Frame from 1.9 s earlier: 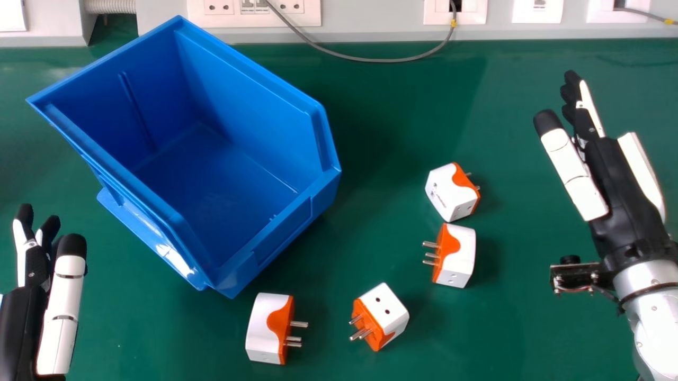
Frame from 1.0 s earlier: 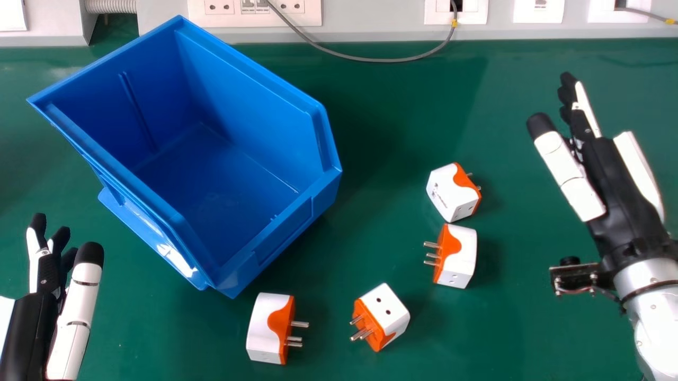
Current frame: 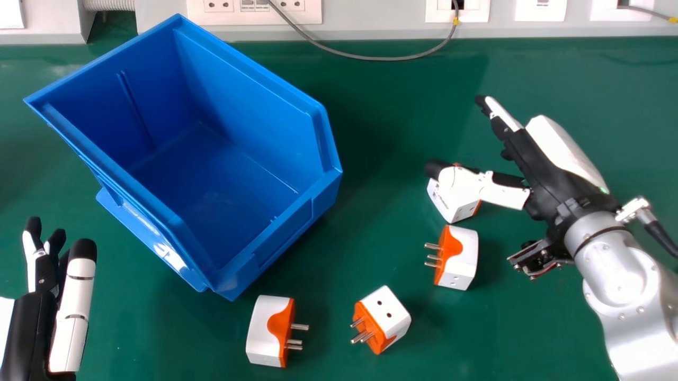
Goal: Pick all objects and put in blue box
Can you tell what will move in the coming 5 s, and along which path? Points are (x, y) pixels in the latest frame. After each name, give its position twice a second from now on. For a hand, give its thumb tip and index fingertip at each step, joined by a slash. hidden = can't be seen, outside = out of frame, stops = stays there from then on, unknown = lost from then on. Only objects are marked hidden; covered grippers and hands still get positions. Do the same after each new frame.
white and orange plug adapter: (452, 192) (452, 192) (452, 192) (452, 192) (452, 192) (452, 192) (452, 192) (450, 189) (449, 183) (450, 177) (450, 167)
right robot hand: (432, 168)/(480, 101) (419, 187)/(467, 120) (413, 206)/(459, 139) (416, 216)/(461, 152) (418, 212)/(463, 154) (422, 207)/(463, 154) (428, 205)/(462, 156) (434, 208)/(457, 153) (440, 210)/(452, 150) (442, 205)/(454, 148) (443, 197)/(457, 139)

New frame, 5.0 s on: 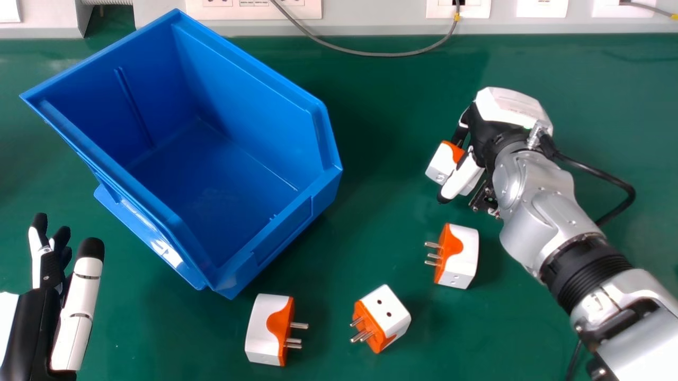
white and orange plug adapter: (450, 167) (458, 137) (466, 115) (440, 143) (385, 163) (313, 171) (248, 161) (191, 132) (194, 134) (212, 145) (220, 153)
right robot hand: (443, 197)/(457, 139) (450, 171)/(463, 108) (456, 153)/(469, 82) (430, 188)/(433, 108) (381, 213)/(369, 127) (314, 222)/(292, 135) (253, 210)/(225, 126) (202, 178)/(170, 98) (209, 176)/(175, 103) (230, 184)/(195, 116) (240, 190)/(205, 126)

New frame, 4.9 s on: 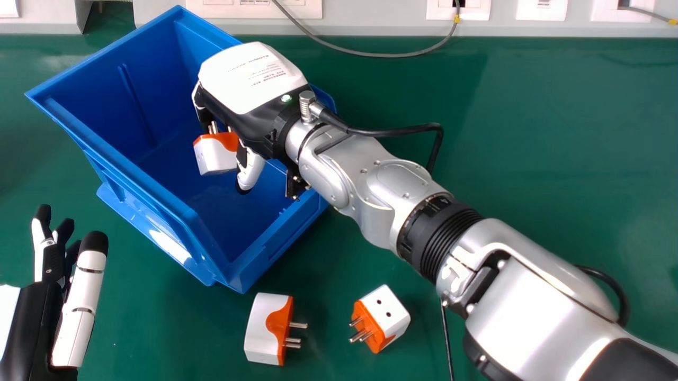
white and orange plug adapter: (222, 151) (202, 167) (188, 179) (195, 185) (208, 195) (221, 206) (228, 212) stops
left robot hand: (96, 238)/(44, 211) (101, 235)/(49, 208) (106, 232)/(54, 205) (108, 229)/(57, 202) (109, 226)/(58, 200) (110, 224)/(59, 198) (106, 221)/(57, 196) (101, 222)/(53, 197) (98, 228)/(51, 202) (94, 235)/(46, 209) (92, 237)/(44, 209)
right robot hand: (243, 188)/(208, 124) (227, 202)/(186, 141) (216, 212)/(170, 155) (214, 211)/(164, 151) (201, 203)/(133, 126) (189, 195)/(102, 100) (199, 171)/(102, 66) (256, 149)/(163, 31) (346, 167)/(276, 29) (431, 230)/(406, 81) (433, 272)/(420, 135)

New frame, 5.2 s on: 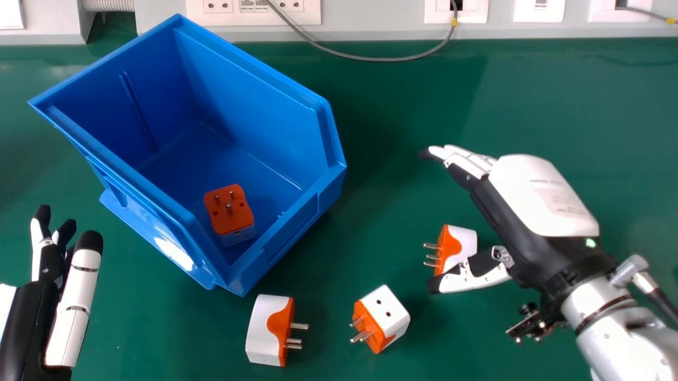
white and orange plug adapter: (453, 255) (453, 255) (453, 255) (453, 255) (453, 255) (453, 255) (453, 255) (455, 254) (457, 253) (461, 244) (461, 242)
left robot hand: (91, 237)/(43, 210) (91, 238)/(44, 212) (87, 236)/(40, 210) (85, 237)/(39, 212) (84, 235)/(39, 210) (81, 233)/(37, 207) (77, 231)/(34, 204) (76, 229)/(32, 203) (74, 229)/(30, 203) stops
right robot hand: (433, 286)/(425, 153) (423, 297)/(429, 173) (426, 301)/(426, 183) (435, 299)/(427, 191) (436, 296)/(427, 196) (436, 296)/(428, 202) (437, 295)/(430, 207) (439, 295)/(434, 209) (442, 294)/(439, 208) (451, 279)/(452, 203) (451, 277)/(460, 210)

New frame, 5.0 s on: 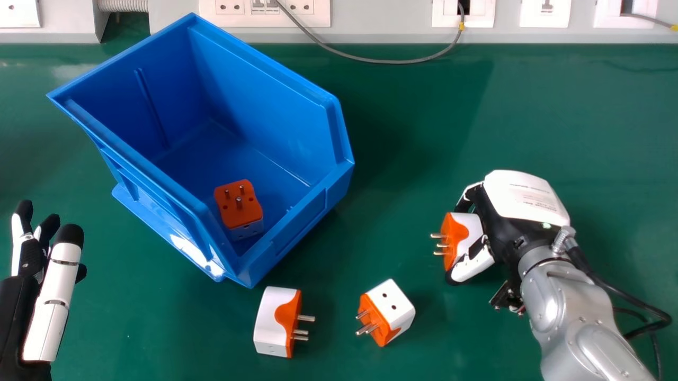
white and orange plug adapter: (461, 242) (461, 241) (462, 225) (444, 200) (385, 173) (308, 165) (248, 163) (212, 159) (198, 163) (214, 173) (219, 172)
left robot hand: (72, 231)/(25, 205) (73, 230)/(25, 203) (75, 226)/(27, 199) (76, 226)/(28, 200) (79, 228)/(31, 203) (81, 230)/(33, 204) (82, 230)/(34, 205) (83, 228)/(35, 204) stops
right robot hand: (451, 277)/(460, 210) (452, 277)/(463, 208) (449, 264)/(464, 192) (428, 244)/(443, 162) (371, 224)/(379, 130) (304, 216)/(296, 121) (254, 212)/(231, 122) (226, 203)/(193, 121) (218, 203)/(178, 128) (234, 211)/(195, 139) (238, 207)/(197, 136)

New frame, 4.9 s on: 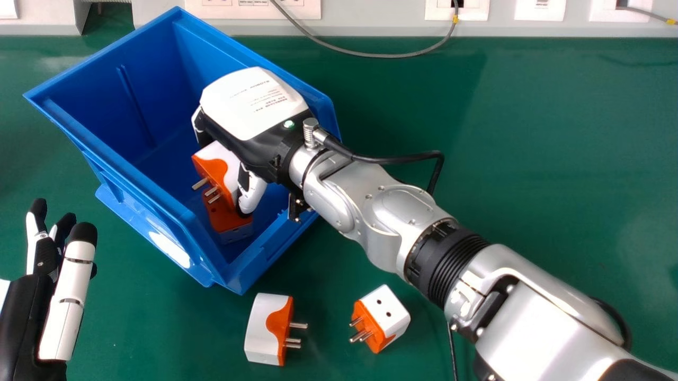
white and orange plug adapter: (222, 173) (206, 171) (151, 151) stops
left robot hand: (86, 229)/(39, 203) (90, 226)/(43, 200) (95, 218)/(47, 192) (96, 216)/(49, 189) (93, 217)/(46, 191) (91, 219)/(45, 194) (90, 221)/(44, 197) (91, 220)/(44, 195) (92, 219)/(46, 193) (96, 215)/(49, 190) (97, 216)/(50, 190)
right robot hand: (242, 208)/(202, 139) (226, 199)/(177, 125) (213, 205)/(148, 104) (214, 190)/(158, 72) (275, 230)/(239, 80) (349, 278)/(323, 123) (417, 328)/(391, 185) (432, 360)/(381, 229) (437, 379)/(366, 262) (428, 377)/(351, 270) (418, 373)/(342, 275)

